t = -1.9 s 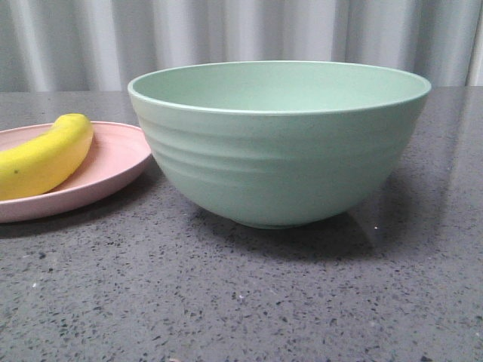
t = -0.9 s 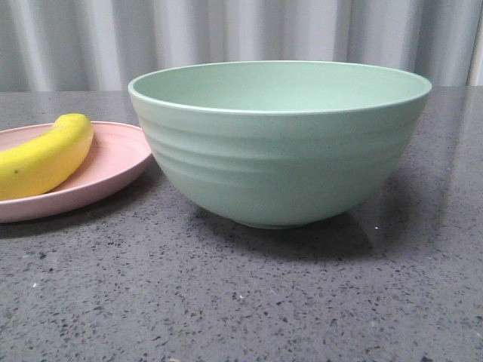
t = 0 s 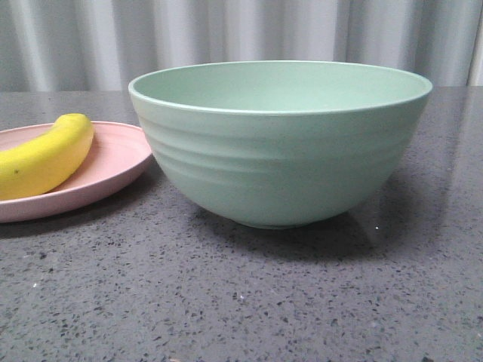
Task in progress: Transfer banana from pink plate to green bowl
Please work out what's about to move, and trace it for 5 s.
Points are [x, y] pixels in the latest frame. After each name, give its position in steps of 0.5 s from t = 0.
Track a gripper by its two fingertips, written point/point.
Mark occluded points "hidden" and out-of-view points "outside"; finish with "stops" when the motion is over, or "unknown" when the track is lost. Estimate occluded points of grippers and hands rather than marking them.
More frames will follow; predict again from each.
yellow banana: [32, 163] [32, 163] [32, 163] [32, 163] [32, 163] [32, 163] [32, 163] [32, 163] [30, 163] [29, 100] [82, 65]
left gripper: outside outside outside outside outside outside outside [42, 170]/[6, 148] [51, 181]/[15, 161] [54, 110]/[18, 96] [128, 69]/[86, 58]

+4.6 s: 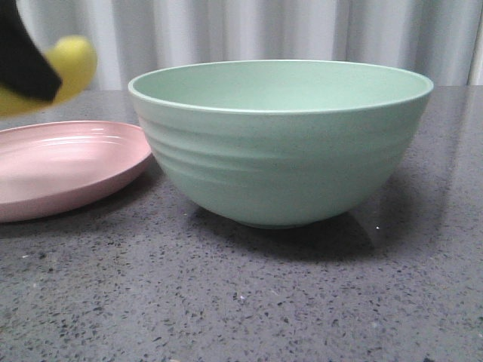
yellow banana: [29, 84] [96, 60] [153, 42] [173, 46] [193, 51] [246, 68] [291, 78] [286, 98] [287, 105] stops
left gripper: [55, 92]/[19, 79] [146, 64]/[103, 53] [221, 38]/[171, 30] [232, 25]/[177, 24] [243, 11]/[183, 18] outside outside outside outside outside outside
right gripper: outside outside [334, 4]/[302, 0] [317, 4]/[283, 0] [301, 5]/[264, 0] [312, 8]/[266, 0] [341, 8]/[273, 2] [336, 13]/[279, 1] outside outside outside

